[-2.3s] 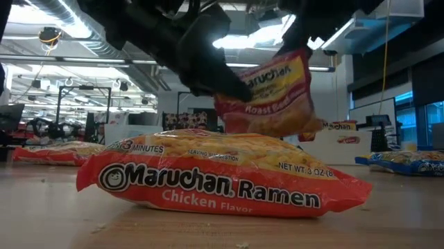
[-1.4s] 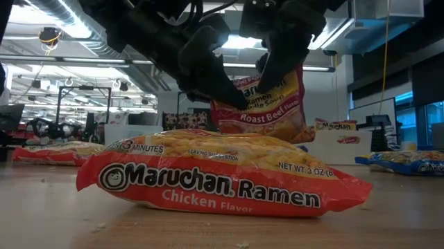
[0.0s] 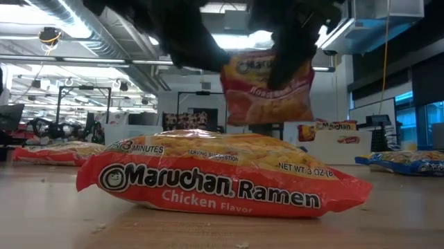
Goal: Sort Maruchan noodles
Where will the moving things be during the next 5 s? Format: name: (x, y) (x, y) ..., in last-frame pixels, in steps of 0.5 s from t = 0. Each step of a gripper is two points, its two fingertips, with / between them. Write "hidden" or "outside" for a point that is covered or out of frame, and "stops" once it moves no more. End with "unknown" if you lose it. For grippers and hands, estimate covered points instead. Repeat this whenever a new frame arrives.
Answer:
red roast beef ramen packet: (267, 87) (311, 71) (342, 92) (338, 107) (338, 110) (338, 114) (338, 119) (337, 125) (336, 130) stops
robot's left gripper: (227, 67)/(229, 59) (222, 53)/(223, 44) (221, 52)/(222, 43) (221, 52)/(222, 43) (221, 53)/(222, 43) (221, 54)/(223, 44) (223, 52)/(224, 43) (223, 51)/(224, 42) (223, 51)/(224, 42) (225, 48)/(226, 39) (225, 49)/(226, 39)
robot's right gripper: (270, 91)/(268, 93) (310, 68)/(309, 69) (346, 97)/(345, 97) (336, 111)/(334, 111) (335, 123)/(333, 124) (337, 117)/(336, 116) (332, 124)/(331, 124) (329, 134)/(328, 134) (335, 136)/(333, 137) (333, 108)/(334, 110) (299, 74)/(297, 83)

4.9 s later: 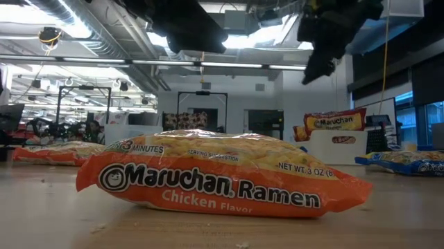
blue soy sauce ramen packet: (262, 155) (262, 155) (262, 155) (262, 155) hidden hidden (262, 149) (261, 147) (256, 142) (243, 131) (226, 117)
robot's left gripper: (225, 48)/(226, 38) (222, 54)/(222, 46) (215, 81)/(218, 72) (217, 130)/(223, 124) (219, 143)/(224, 139) (224, 167)/(230, 163) (228, 164)/(233, 160) (236, 157)/(240, 151) (218, 126)/(220, 118) (228, 90)/(230, 69) (214, 107)/(216, 86)
robot's right gripper: (304, 74)/(303, 83) (287, 67)/(278, 78) (290, 74)/(283, 91) (301, 133)/(303, 146) (295, 142)/(303, 160) (277, 147)/(288, 168) (262, 130)/(271, 153) (265, 139)/(269, 147) (265, 140)/(266, 141) (245, 117)/(245, 117) (222, 93)/(222, 93)

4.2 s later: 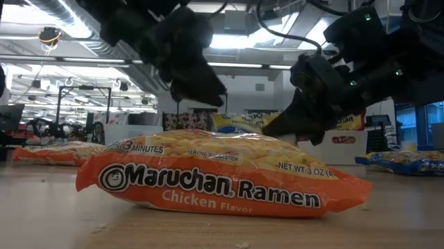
blue soy sauce ramen packet: (254, 140) (236, 125) (219, 111) (200, 97) (181, 83) (162, 70) (155, 88) (148, 106) (142, 124) (137, 122) (133, 124)
robot's left gripper: (222, 103)/(224, 92) (225, 96)/(228, 73) (210, 108)/(211, 90) (207, 108)/(207, 100) (199, 93)/(199, 87) (165, 70)/(164, 70) (149, 88)/(149, 89) (149, 112)/(148, 113) (143, 125)/(143, 127) (137, 118)/(136, 120) (130, 114)/(129, 116)
robot's right gripper: (262, 134)/(262, 135) (234, 107)/(234, 107) (218, 93)/(218, 93) (215, 87)/(215, 89) (255, 87)/(251, 96) (247, 105)/(245, 112) (240, 121)/(241, 127) (238, 118)/(240, 125) stops

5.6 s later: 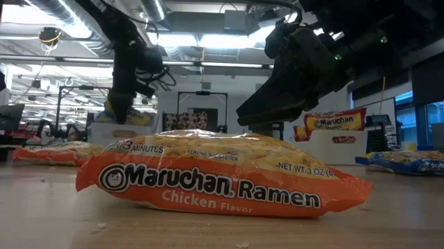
blue soy sauce ramen packet: (128, 127) (132, 136) (134, 140) (126, 139) (122, 139) stops
white bin with handle slot: (121, 140) (129, 141) (130, 141) (122, 141) stops
robot's left gripper: (123, 123)/(122, 124) (139, 126)/(139, 127) (133, 137)/(134, 139) (127, 127)/(128, 132) (137, 111)/(139, 116) (172, 72)/(173, 66) (177, 91)/(176, 83) (173, 88)/(172, 79) (172, 87)/(173, 78) (176, 81)/(177, 70) (176, 80)/(177, 69)
robot's right gripper: (237, 116)/(239, 124) (238, 116)/(239, 124) (238, 116)/(239, 124) (238, 116)/(239, 124) (239, 115)/(239, 123) (238, 114)/(238, 122) (242, 112)/(247, 113) (265, 140)/(273, 138) (265, 154)/(273, 152) (255, 154)/(260, 153) (251, 120)/(253, 123)

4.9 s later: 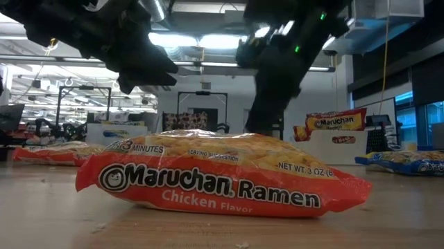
blue soy sauce ramen packet: hidden hidden hidden hidden (244, 144) (243, 142) (242, 140) (235, 128) (220, 106) (209, 91) (207, 91)
robot's left gripper: (176, 81)/(178, 70) (193, 107)/(195, 99) (209, 149)/(211, 148) (199, 160)/(202, 162) (198, 162)/(201, 164) (198, 162)/(201, 164) (200, 161)/(202, 163) (195, 115)/(197, 112) (204, 78)/(206, 60) (221, 88)/(225, 65) (221, 86)/(222, 77)
robot's right gripper: (247, 131)/(250, 133) (266, 125)/(269, 136) (261, 132)/(268, 150) (246, 146)/(258, 169) (236, 140)/(248, 167) (233, 135)/(243, 164) (227, 144)/(232, 157) (234, 136)/(235, 143) (221, 113)/(221, 117) (209, 94)/(209, 99) (208, 93)/(209, 100)

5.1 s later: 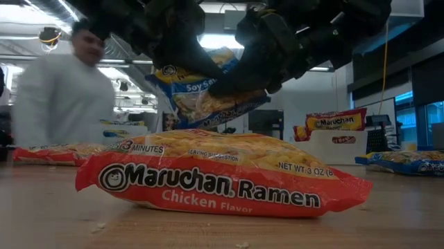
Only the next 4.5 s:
blue soy sauce ramen packet: (207, 91) (184, 80) (143, 69) (132, 81) (129, 107) (125, 127) (122, 134) (119, 136) stops
robot's left gripper: (221, 86)/(222, 77) (199, 64)/(198, 57) (152, 61)/(152, 61) (138, 81)/(138, 82) (136, 114)/(135, 115) (133, 130)/(132, 130) (130, 137)/(130, 138) (129, 126)/(128, 128) (145, 91)/(148, 90) (137, 98)/(139, 100)
robot's right gripper: (208, 91)/(208, 100) (251, 80)/(241, 97) (252, 91)/(248, 106) stops

